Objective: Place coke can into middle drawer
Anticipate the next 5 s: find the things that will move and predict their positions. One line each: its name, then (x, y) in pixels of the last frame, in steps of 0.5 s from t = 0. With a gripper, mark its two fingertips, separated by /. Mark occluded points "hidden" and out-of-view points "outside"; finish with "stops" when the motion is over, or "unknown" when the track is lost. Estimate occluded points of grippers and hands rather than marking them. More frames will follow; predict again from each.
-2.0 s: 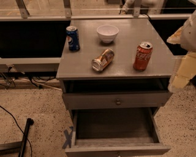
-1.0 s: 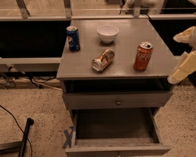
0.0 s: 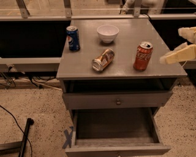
red coke can: (143, 56) (143, 56) (143, 56) (143, 56) (143, 56) (143, 56) (144, 55) (145, 53) (149, 48) (159, 69) (163, 83)
robot gripper: (161, 60)/(179, 31) (160, 59)/(178, 31) (156, 55)/(175, 32) (149, 55)/(169, 36) (142, 56)/(164, 39) (138, 55)/(157, 41) (137, 53)/(148, 46) (138, 51)/(149, 44) (142, 47)/(154, 39) (152, 68)/(165, 59) (157, 84)/(168, 73)

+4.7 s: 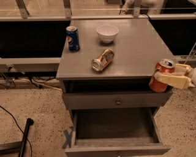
red coke can: (162, 76) (163, 87) (164, 98) (165, 107) (159, 109) (150, 113) (145, 116) (141, 118) (135, 123) (134, 124) (134, 126)
robot gripper: (156, 75)/(168, 66) (157, 88)/(168, 77) (159, 100)/(168, 89) (160, 110)/(169, 98) (154, 112)/(163, 101) (146, 116)/(154, 105) (141, 119)/(148, 108) (136, 122)/(143, 111) (131, 126)/(138, 117) (129, 127)/(136, 117) (129, 129)/(135, 118)

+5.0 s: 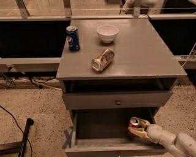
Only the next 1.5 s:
red coke can: (134, 126) (132, 127) (142, 135) (142, 135)
robot gripper: (129, 129)/(135, 118) (128, 129)/(136, 116) (129, 137)/(140, 113) (132, 138)/(143, 113)

